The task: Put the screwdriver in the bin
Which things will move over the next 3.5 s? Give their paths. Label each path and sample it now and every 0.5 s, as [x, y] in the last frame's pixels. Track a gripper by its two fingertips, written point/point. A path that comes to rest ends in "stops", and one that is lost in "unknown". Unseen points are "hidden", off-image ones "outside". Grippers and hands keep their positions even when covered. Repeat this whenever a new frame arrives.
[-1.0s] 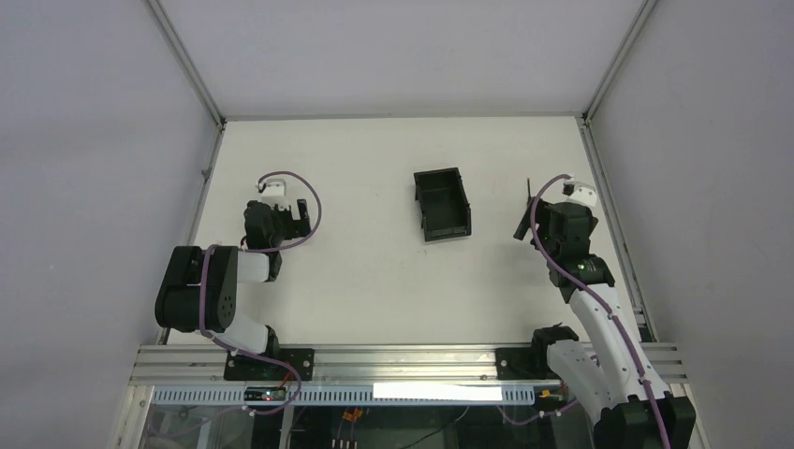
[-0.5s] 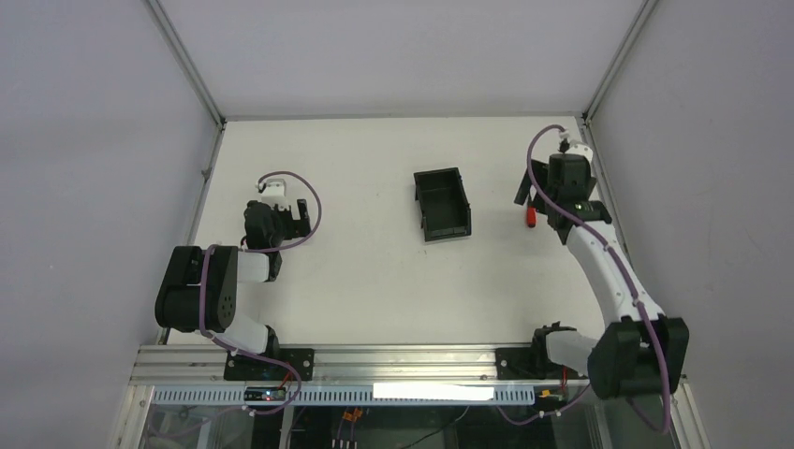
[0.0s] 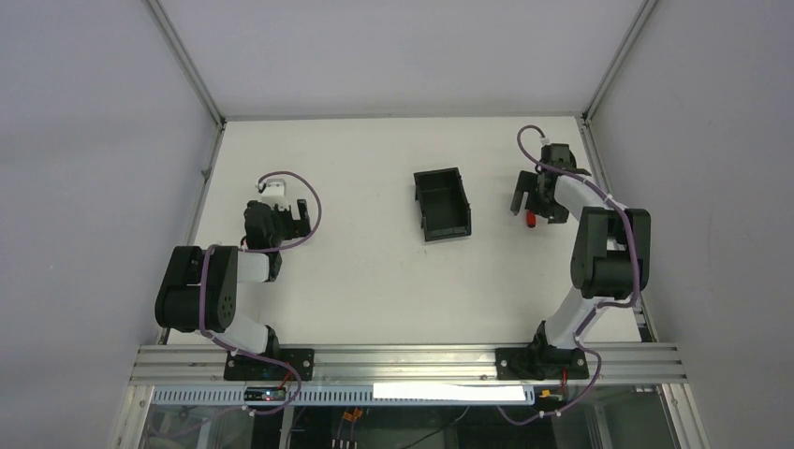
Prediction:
red-handled screwdriver: [530, 203] [529, 202] [535, 160] [465, 168] [445, 187] [445, 201] [445, 212] [445, 212]
right gripper: [514, 213]/[551, 222] [525, 211]/[534, 213] [528, 174]/[538, 177] [468, 186]/[477, 182] [450, 201]/[459, 195] [447, 209]/[456, 203] [468, 186]/[508, 181] [513, 182]/[556, 188]

